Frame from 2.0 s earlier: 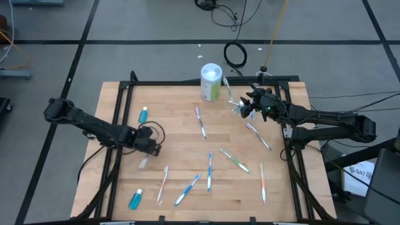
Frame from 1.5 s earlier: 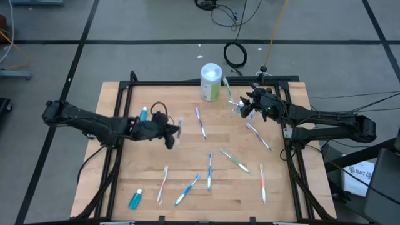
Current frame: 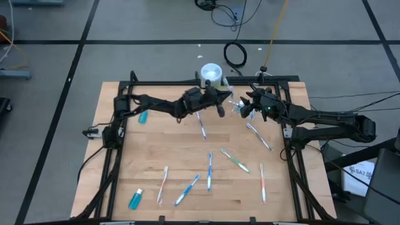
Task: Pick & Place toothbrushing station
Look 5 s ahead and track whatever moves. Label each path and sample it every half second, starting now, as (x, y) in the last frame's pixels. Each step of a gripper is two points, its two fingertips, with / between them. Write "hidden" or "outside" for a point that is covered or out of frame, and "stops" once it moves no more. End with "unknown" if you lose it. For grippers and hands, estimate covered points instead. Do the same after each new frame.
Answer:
robot's left gripper: (232, 92)/(232, 92) (229, 91)/(229, 91) (228, 91)/(230, 93) (224, 91)/(228, 97) (196, 99)/(200, 105) (160, 100)/(165, 106) (144, 105)/(151, 108) (143, 107)/(149, 110) stops
robot's right gripper: (241, 97)/(246, 93) (241, 97)/(246, 93) (241, 97)/(246, 93) (241, 97)/(246, 93) (240, 99)/(245, 95) (239, 102)/(244, 99) (238, 104)/(242, 100) (236, 101)/(241, 97) stops

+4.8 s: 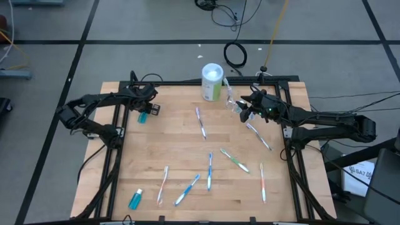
teal mouthwash bottle: (143, 115) (143, 115) (143, 115) (143, 115) (143, 115) (144, 116) (160, 111) (185, 105) (192, 105) (194, 110) (195, 112)
robot's left gripper: (143, 109)/(147, 111) (143, 109)/(148, 111) (143, 109)/(149, 111) (143, 109)/(149, 111) (144, 111)/(150, 113) (146, 112)/(149, 114) (156, 108)/(159, 109) (191, 96)/(193, 99) (196, 99)/(197, 103) (198, 104)/(199, 108) (199, 107)/(200, 111)
robot's right gripper: (236, 101)/(241, 97) (236, 101)/(241, 97) (236, 101)/(241, 97) (236, 101)/(241, 97) (236, 101)/(241, 97) (236, 101)/(241, 97) (236, 101)/(241, 97) (233, 97)/(237, 93) (215, 108)/(216, 101) (201, 116)/(201, 105) (191, 119)/(191, 108)

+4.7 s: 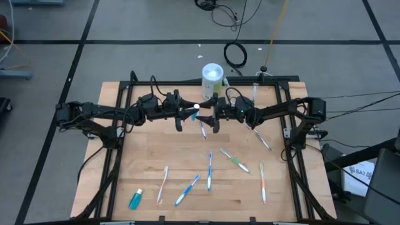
teal mouthwash bottle: (195, 112) (195, 113) (196, 114) (196, 114) (196, 114) (196, 113) (206, 107) (232, 98) (245, 101) stops
robot's right gripper: (196, 117)/(196, 106) (191, 119)/(191, 108) (191, 117)/(191, 109) (191, 116)/(191, 110) (191, 116)/(191, 109) (191, 115)/(191, 109) (200, 111)/(201, 105) (232, 97)/(237, 92) (240, 100)/(245, 96) (241, 103)/(246, 99) (241, 104)/(246, 101)

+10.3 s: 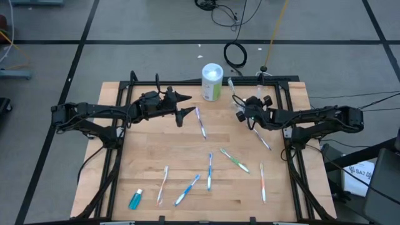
pink toothbrush: (162, 186) (162, 186) (162, 186) (162, 186) (162, 186) (162, 186) (162, 186) (162, 186) (161, 184) (162, 180) (165, 177)
robot's left gripper: (192, 97)/(196, 107) (192, 97)/(196, 107) (192, 98)/(196, 108) (193, 99)/(196, 109) (193, 109)/(196, 120) (183, 129)/(185, 139) (168, 160)/(173, 167) (164, 167)/(170, 173) (164, 167)/(168, 171) (168, 166)/(170, 167) (180, 165)/(180, 166)
robot's right gripper: (245, 102)/(249, 100) (242, 105)/(248, 101) (240, 101)/(247, 96) (226, 126)/(228, 118) (221, 142)/(221, 134) (219, 149)/(220, 141) stops

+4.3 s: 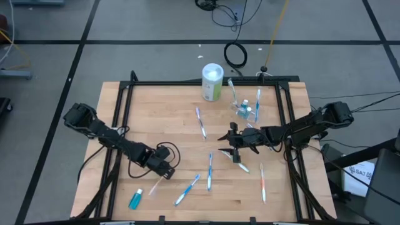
pink toothbrush: (160, 181) (164, 178) (174, 169) (195, 148) (205, 120) (212, 107) (216, 107) (218, 112) (220, 116) (221, 116) (223, 115)
robot's left gripper: (166, 166)/(169, 168) (172, 165)/(174, 166) (186, 161)/(186, 162) (204, 138)/(205, 139) (214, 109)/(215, 110) (219, 95)/(220, 97) (221, 96)/(221, 98) (223, 110)/(223, 112) stops
robot's right gripper: (218, 149)/(218, 140) (218, 149)/(218, 141) (218, 149)/(218, 141) (229, 147)/(229, 139) (238, 137)/(241, 130) (244, 140)/(248, 135) (245, 127)/(247, 119) (244, 119)/(247, 111) (224, 121)/(225, 112) (216, 120)/(218, 112) (217, 116)/(218, 113)

